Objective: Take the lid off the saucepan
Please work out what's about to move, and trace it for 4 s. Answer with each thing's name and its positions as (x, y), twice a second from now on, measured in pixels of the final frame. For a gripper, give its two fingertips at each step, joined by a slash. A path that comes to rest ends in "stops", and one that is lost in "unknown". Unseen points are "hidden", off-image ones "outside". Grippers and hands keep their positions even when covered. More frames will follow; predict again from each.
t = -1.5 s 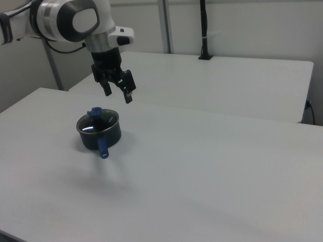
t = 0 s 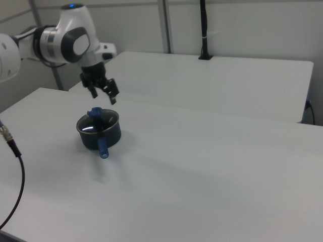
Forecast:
glass lid with blue knob: (97, 120) (97, 120) (102, 117) (108, 113) (128, 129) (151, 148) (172, 165) stops
robot gripper: (95, 97)/(114, 103) (90, 107)/(105, 110) (93, 107)/(106, 110) (100, 102)/(111, 105) (121, 118)/(132, 122) (144, 137)/(155, 142) (165, 153)/(177, 159) (156, 136)/(175, 145) (114, 109)/(136, 115)

